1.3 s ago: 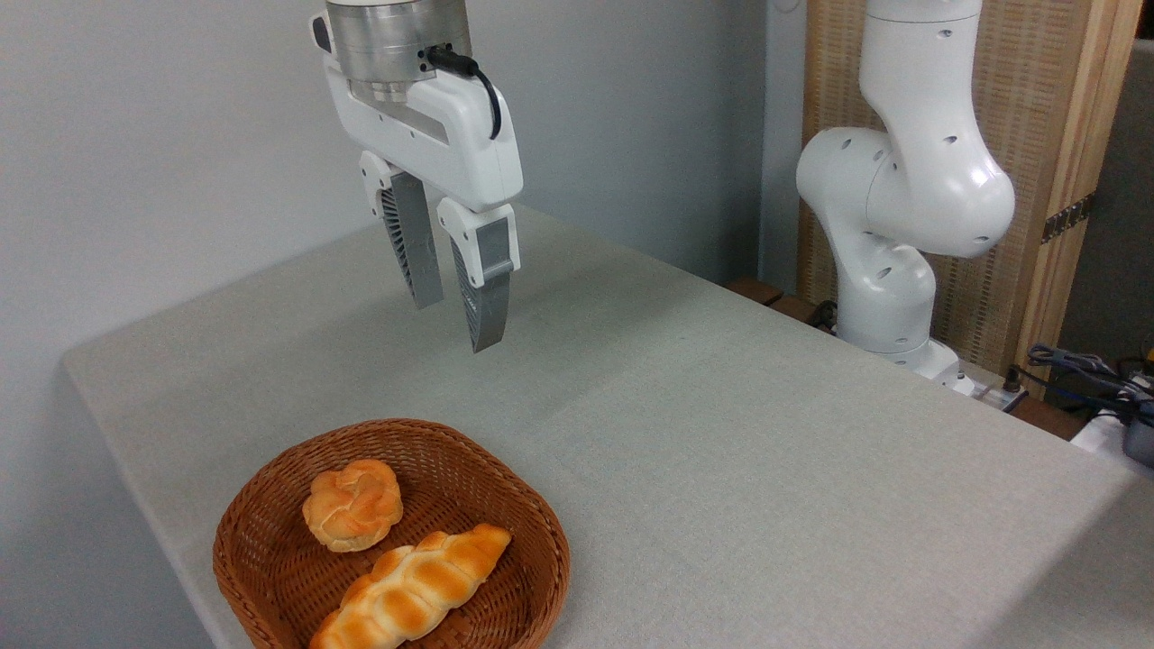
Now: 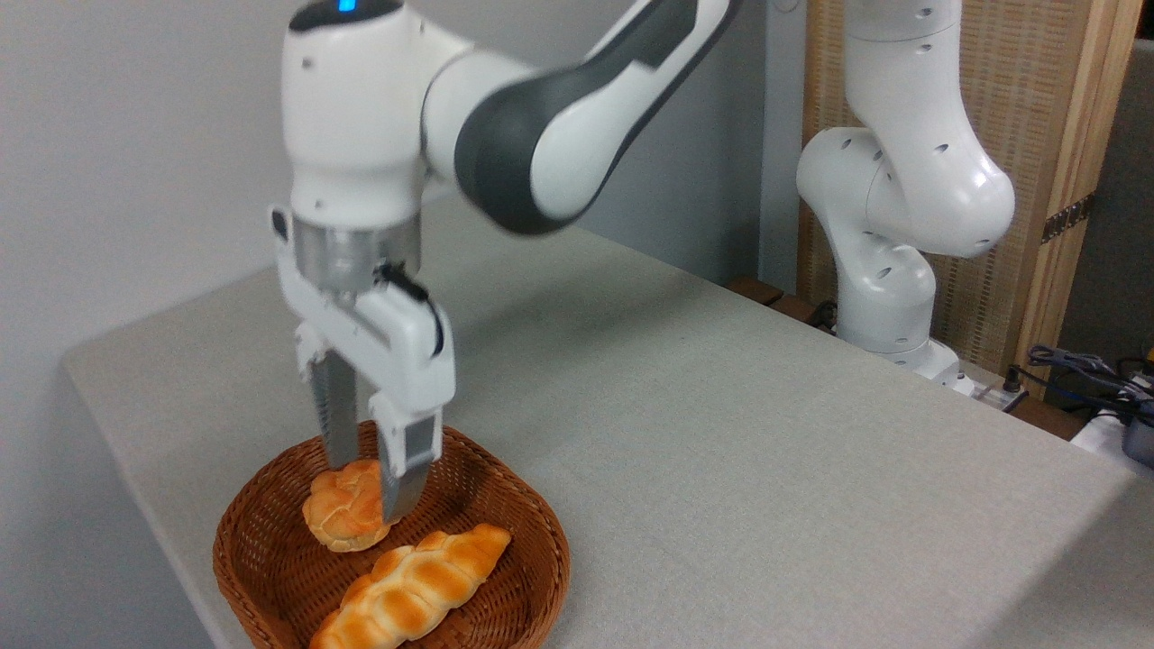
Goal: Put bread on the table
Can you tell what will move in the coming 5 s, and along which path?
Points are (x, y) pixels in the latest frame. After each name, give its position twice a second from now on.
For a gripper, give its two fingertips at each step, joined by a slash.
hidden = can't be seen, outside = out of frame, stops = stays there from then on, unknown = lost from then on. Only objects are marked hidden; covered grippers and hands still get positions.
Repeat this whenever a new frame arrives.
round bread roll: (353, 505) (350, 502) (351, 506) (353, 507) (369, 486) (453, 417) (524, 382) (555, 412) (573, 431) stops
robot gripper: (343, 467)/(398, 519) (328, 489)/(380, 540) (329, 500)/(368, 536) (333, 503)/(363, 529) (350, 483)/(378, 505) (434, 412)/(458, 431) (503, 370)/(524, 391) (527, 389)/(545, 418) (524, 383)/(546, 419) (482, 340)/(519, 380) (439, 297)/(492, 341)

